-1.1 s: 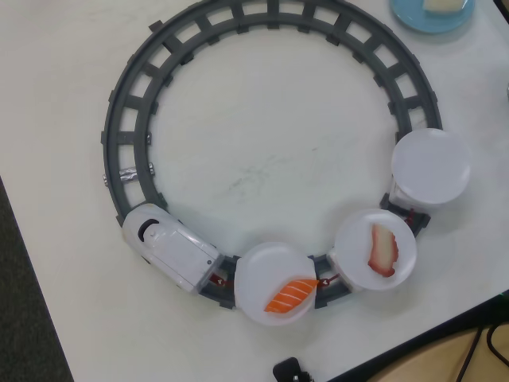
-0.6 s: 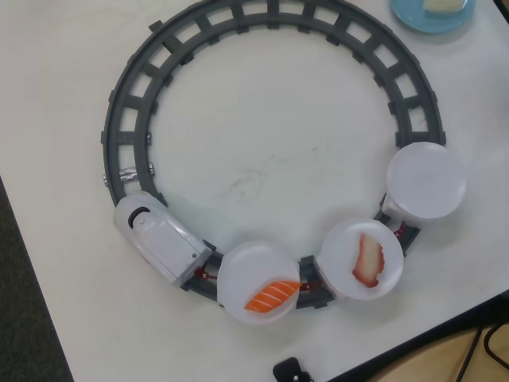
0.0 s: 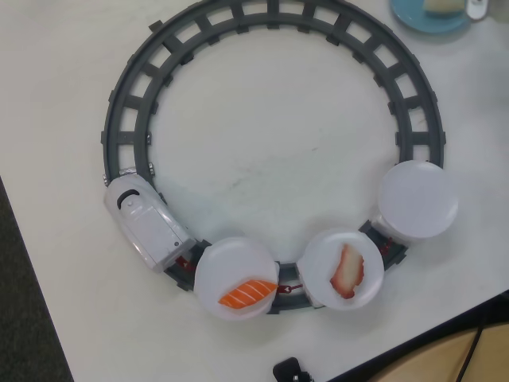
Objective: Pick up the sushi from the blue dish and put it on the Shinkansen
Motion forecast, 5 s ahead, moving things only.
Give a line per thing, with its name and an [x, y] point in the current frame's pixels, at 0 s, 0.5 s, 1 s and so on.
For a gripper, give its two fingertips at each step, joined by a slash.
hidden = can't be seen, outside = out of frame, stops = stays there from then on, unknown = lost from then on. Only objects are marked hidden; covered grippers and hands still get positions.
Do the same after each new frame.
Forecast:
white squid sushi: [444, 2] [444, 2] [444, 2] [440, 36] [434, 78] [431, 131] [405, 216] [345, 263] [314, 274] [298, 275] [280, 273]
white toy Shinkansen engine: [149, 224] [140, 209] [133, 194] [128, 178] [125, 162] [121, 147] [119, 131] [120, 116] [123, 102] [127, 90] [134, 78]
orange salmon sushi: [247, 294] [228, 290] [209, 283] [191, 274] [174, 264] [157, 253] [144, 241] [132, 226] [122, 212] [114, 197] [108, 180]
red and white octopus sushi: [348, 272] [330, 279] [311, 283] [292, 285] [273, 286] [253, 286] [235, 283] [216, 278] [200, 271] [185, 263] [170, 252]
train car with white plate: [236, 279] [219, 273] [203, 266] [188, 257] [174, 246] [160, 236] [148, 224] [138, 212] [130, 198] [123, 185] [120, 168]
train car with white plate: [341, 269] [325, 276] [307, 280] [289, 281] [271, 282] [253, 282] [236, 278] [218, 273] [202, 266] [188, 259] [174, 248]
train car with white plate: [417, 201] [408, 216] [398, 229] [384, 241] [370, 252] [356, 262] [340, 269] [324, 276] [306, 280] [291, 283] [273, 282]
white robot gripper: outside [442, 0]/[441, 18] [442, 0]/[441, 14] [437, 30]/[438, 47] [430, 67]/[434, 90] [424, 118]/[430, 142] [392, 207]/[401, 226] [333, 252]/[342, 273] [297, 261]/[312, 286] [269, 259]/[300, 290] outside

